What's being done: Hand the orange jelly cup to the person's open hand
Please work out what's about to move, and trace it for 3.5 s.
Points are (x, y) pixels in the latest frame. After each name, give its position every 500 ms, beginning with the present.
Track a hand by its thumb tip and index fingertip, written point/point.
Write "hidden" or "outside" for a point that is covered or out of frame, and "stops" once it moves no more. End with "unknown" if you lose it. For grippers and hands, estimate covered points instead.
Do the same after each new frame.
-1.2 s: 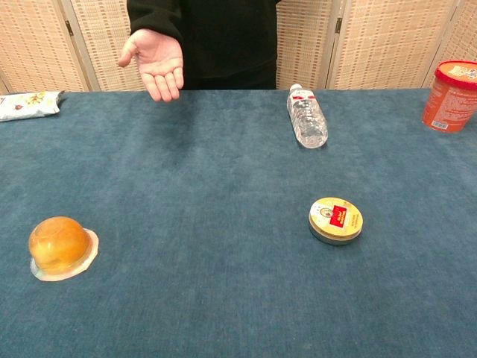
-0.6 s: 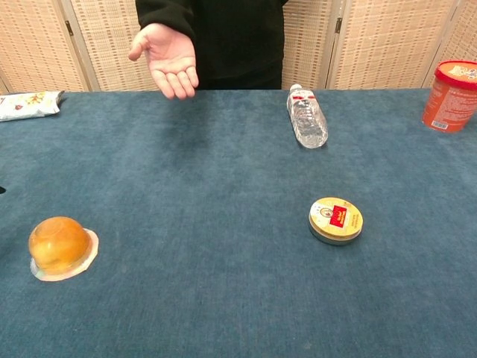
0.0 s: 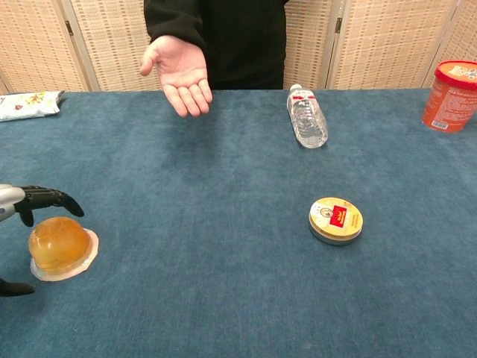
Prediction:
orange jelly cup: (63, 248) (60, 249) (51, 232) (93, 132) (154, 76) (161, 87) (154, 97) (149, 98)
robot hand: (34, 289)/(81, 215) (47, 277)/(81, 225) (50, 248)/(69, 207) (95, 147)/(113, 109) (158, 89)/(174, 59) (164, 94)/(188, 53) (124, 99)/(165, 26) outside
human hand: (143, 73)/(183, 115) (153, 82)/(189, 123) (162, 86)/(186, 127) (141, 87)/(170, 124) (123, 89)/(162, 120) (127, 99)/(166, 121) (123, 106)/(157, 129) (114, 102)/(152, 130)

